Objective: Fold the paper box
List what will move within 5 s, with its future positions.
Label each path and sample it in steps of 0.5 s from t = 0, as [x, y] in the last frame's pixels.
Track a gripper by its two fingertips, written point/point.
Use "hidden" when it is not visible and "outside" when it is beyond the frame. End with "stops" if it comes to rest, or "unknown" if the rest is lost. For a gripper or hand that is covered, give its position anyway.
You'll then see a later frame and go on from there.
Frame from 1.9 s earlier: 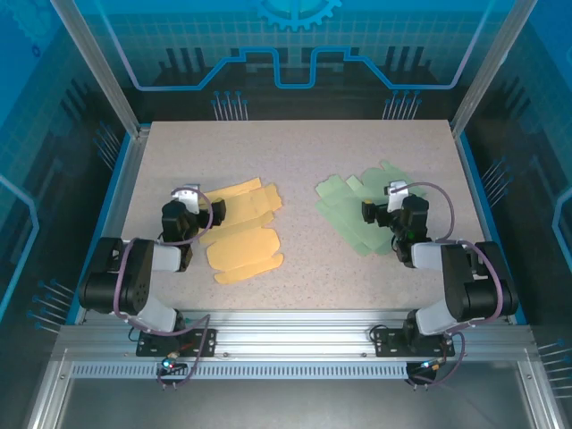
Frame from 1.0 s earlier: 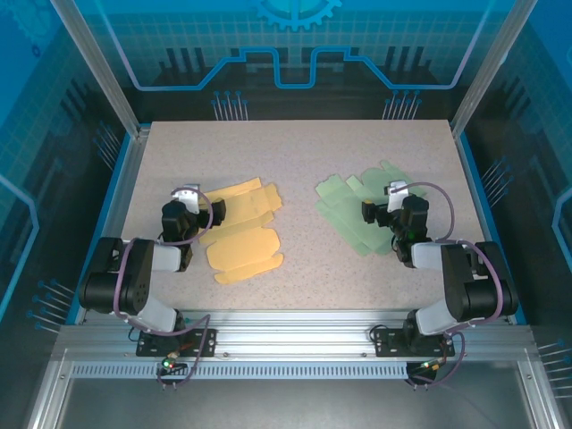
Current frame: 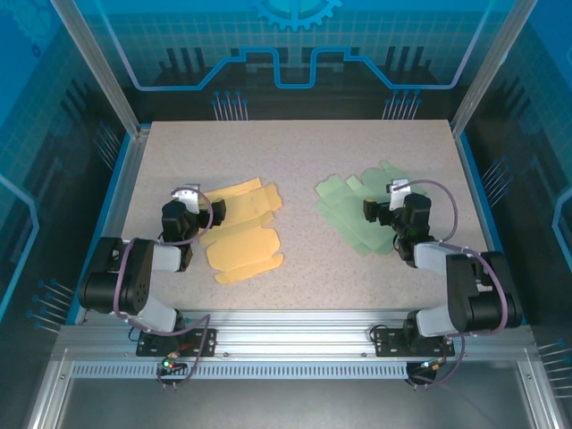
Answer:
green paper box blank: [368, 208] [368, 208] [368, 208] [368, 208] [364, 206] [349, 196] [344, 188] [341, 187] [339, 186] [340, 186] [344, 183]
robot's left gripper: [190, 199]/[219, 200] [178, 191]/[209, 190] [213, 196]/[240, 192] [237, 198]/[262, 189] [235, 205]/[250, 189] [253, 203]/[270, 189] [272, 213]/[292, 201] [293, 218]/[308, 202] [305, 215]/[314, 201] [310, 210]/[314, 205] [315, 199]/[316, 198]
robot's right gripper: [370, 199]/[400, 194] [391, 192]/[422, 200] [389, 230]/[411, 244] [378, 244]/[391, 256] [373, 245]/[379, 251] [362, 235]/[362, 235] [350, 219]/[350, 220] [343, 215]/[343, 215] [339, 219]/[340, 219] [339, 218]/[340, 219] [344, 218]/[351, 227]

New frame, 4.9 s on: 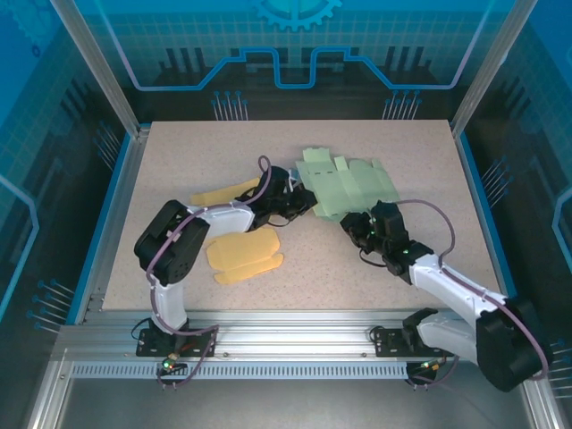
green paper box blank: [345, 185] [341, 179] [336, 172] [330, 187] [324, 214] [330, 222] [335, 208] [335, 195] [333, 191] [330, 195] [327, 201]
robot's left gripper: [316, 202]/[317, 201] [308, 181]/[308, 181] [296, 177]/[296, 178] [290, 176]/[290, 176] [299, 181]/[299, 181] [314, 186]/[314, 186] [322, 169]/[322, 169] [322, 160]/[322, 160] [318, 158]/[318, 159] [319, 164]/[319, 164] [320, 170]/[320, 171]
robot's right gripper: [343, 220]/[346, 224] [363, 189]/[388, 195] [357, 168]/[388, 155] [366, 166]/[394, 154] [372, 163]/[398, 165] [377, 176]/[400, 186] [379, 177]/[393, 186] [361, 151]/[375, 158] [351, 159]/[363, 165] [341, 157]/[354, 167] [341, 162]/[352, 171]

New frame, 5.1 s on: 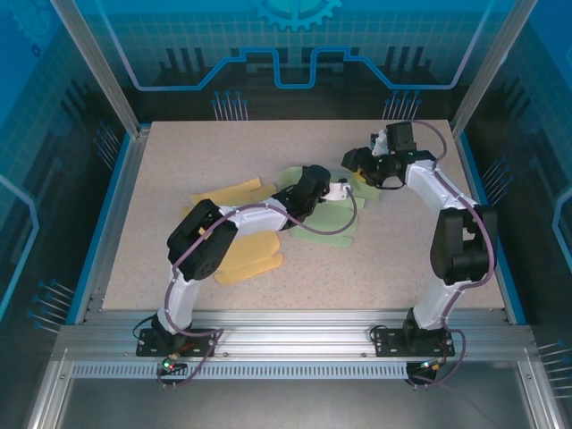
robot's left gripper: [320, 172]/[320, 173] [321, 172]/[321, 173] [321, 172]/[321, 172] [320, 173]/[320, 175] [307, 168]/[307, 179] [301, 170]/[301, 171] stops
robot's right gripper: [342, 165]/[353, 174] [346, 166]/[358, 176] [343, 172]/[355, 182] [342, 176]/[347, 181] [342, 178]/[346, 182] [342, 176]/[346, 181] [342, 177]/[349, 183] [365, 184]/[375, 191] [358, 214]/[367, 221] [346, 201]/[354, 205] [351, 205]/[361, 211]

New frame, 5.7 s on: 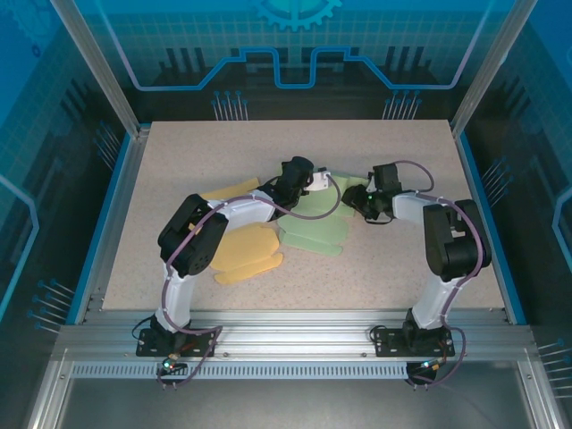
green paper box blank: [318, 208] [322, 204] [326, 199] [329, 195] [328, 197] [329, 200] [326, 201] [324, 202] stops
robot's right gripper: [344, 200]/[354, 206] [337, 197]/[343, 202] [337, 200]/[344, 204] [390, 186]/[399, 193] [391, 175]/[398, 182] [372, 180]/[379, 186] [363, 196]/[371, 201] [354, 200]/[364, 205] [348, 197]/[360, 200] [345, 203]/[359, 205] [346, 198]/[361, 201]

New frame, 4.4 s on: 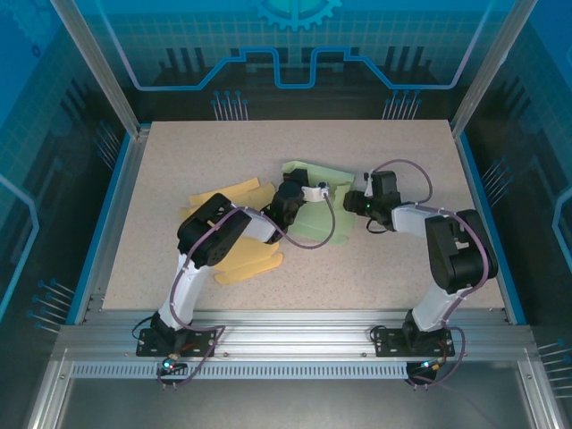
green paper box blank: [319, 202] [322, 205] [323, 206] [328, 211] [335, 220] [336, 224] stops
robot's left gripper: [304, 171]/[305, 171] [308, 174]/[308, 174] [308, 174]/[308, 175] [312, 164]/[318, 185] [266, 150]/[300, 166] [263, 187]/[293, 189] [275, 190]/[304, 191] [284, 195]/[312, 194] [260, 213]/[288, 208] [282, 227]/[302, 223] [302, 210]/[313, 207]
robot's right gripper: [347, 200]/[360, 203] [346, 202]/[360, 204] [347, 193]/[358, 195] [356, 194]/[358, 195] [363, 198]/[365, 198] [363, 201]/[365, 201] [362, 203]/[364, 203] [362, 204]/[364, 204] stops

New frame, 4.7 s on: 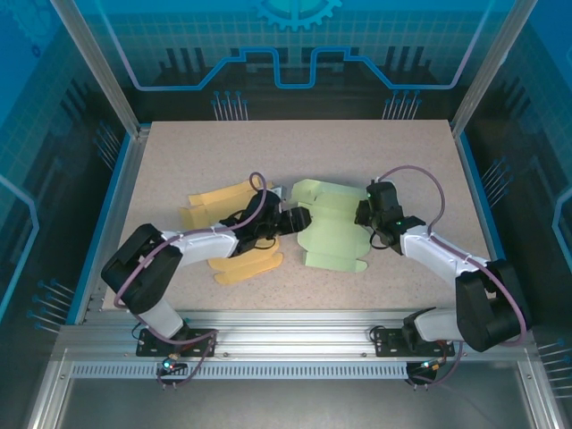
green paper box blank: [333, 224] [331, 226] [331, 227] [330, 227] [328, 229] [326, 230] [325, 229] [324, 229] [321, 228] [315, 227] [307, 227]
robot's left gripper: [290, 221]/[308, 217] [306, 207]/[316, 205] [313, 207]/[322, 206] [296, 212]/[306, 214] [250, 175]/[263, 175] [273, 186]/[284, 188] [289, 193]/[299, 198] [292, 203]/[301, 209] [300, 203]/[310, 210] [296, 199]/[299, 200] [291, 191]/[292, 192]
robot's right gripper: [366, 207]/[367, 207] [365, 207]/[366, 208] [362, 210]/[364, 210] [362, 211]/[364, 211] [360, 211]/[361, 211] [356, 210]/[358, 210] [352, 209]/[354, 209] [352, 210]/[353, 211] [349, 211]/[351, 211] [344, 213]/[346, 213] [337, 210]/[339, 210]

